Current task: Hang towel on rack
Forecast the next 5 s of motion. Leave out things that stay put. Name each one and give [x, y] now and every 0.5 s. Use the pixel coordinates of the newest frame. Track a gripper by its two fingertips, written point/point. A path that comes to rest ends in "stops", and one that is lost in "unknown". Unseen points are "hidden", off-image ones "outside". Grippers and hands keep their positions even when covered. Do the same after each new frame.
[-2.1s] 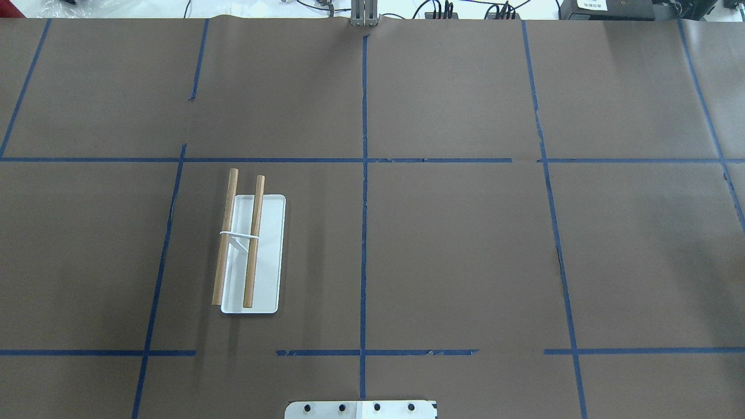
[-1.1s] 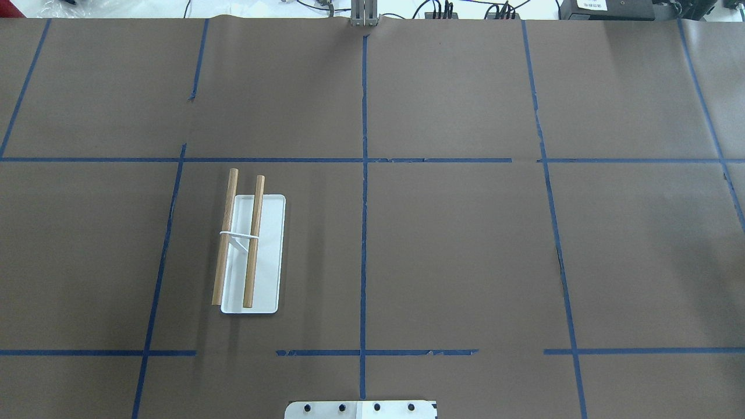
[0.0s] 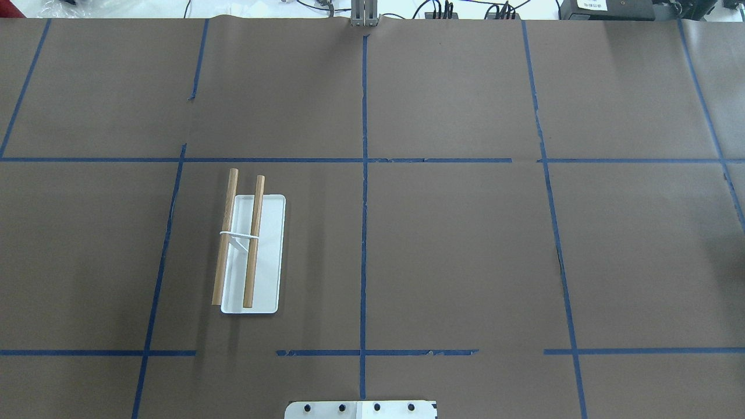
purple towel: hidden hidden hidden hidden hidden [724, 197] [600, 197] [471, 185] [402, 179] [374, 182] [364, 180]
robot's left gripper: outside outside outside outside outside outside outside outside/[9, 100] [112, 114]/[148, 83] [220, 145]/[257, 102] [285, 184]/[321, 138]
robot's right gripper: outside outside outside outside outside outside [645, 145]/[646, 145] [490, 128]/[491, 128] [416, 118]/[418, 119] [383, 121]/[385, 123] [364, 108]/[366, 109]

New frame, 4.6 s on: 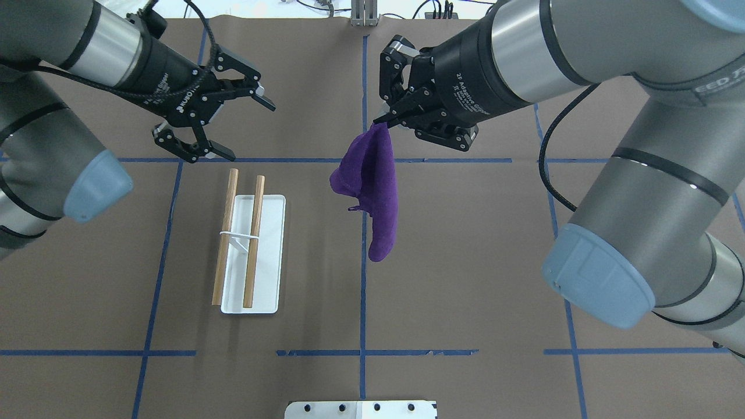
purple towel: [369, 183] [363, 180] [357, 177] [350, 185] [343, 192] [336, 199] [312, 216] [272, 217] [230, 217] [231, 217] [244, 221]
robot's left gripper: [233, 152]/[270, 108] [292, 187]/[326, 141] [311, 194]/[343, 150] [318, 191]/[346, 152] [336, 174]/[337, 172] [331, 164]/[332, 163] [296, 177]/[297, 176] [232, 199]/[233, 198] [168, 204]/[169, 204] [159, 207]/[161, 205] [148, 213]/[170, 194]
robot's right gripper: [380, 120]/[382, 121] [362, 107]/[364, 108] [354, 107]/[355, 108] [350, 107]/[351, 108] [350, 110]/[351, 112] [362, 122]/[384, 142] [409, 117]/[453, 160] [438, 124]/[481, 163] [442, 122]/[484, 162] [446, 120]/[488, 160] [456, 120]/[497, 160]

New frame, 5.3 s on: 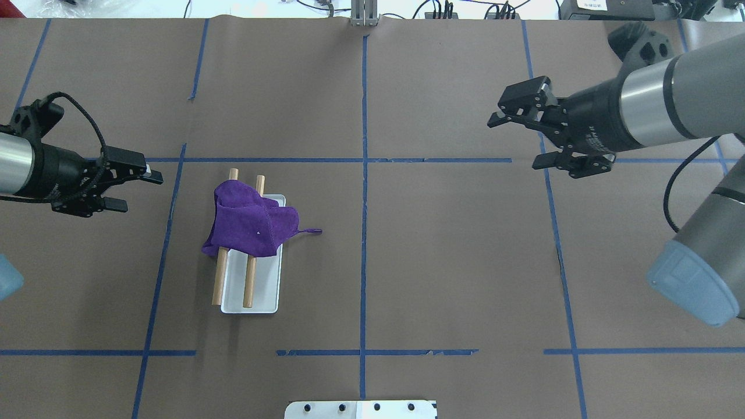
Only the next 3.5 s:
robot's left gripper: [127, 205]/[160, 180] [46, 172]/[83, 167] outside outside outside outside outside outside
robot's right gripper: [493, 123]/[534, 161] [617, 152]/[664, 167] outside outside outside stops

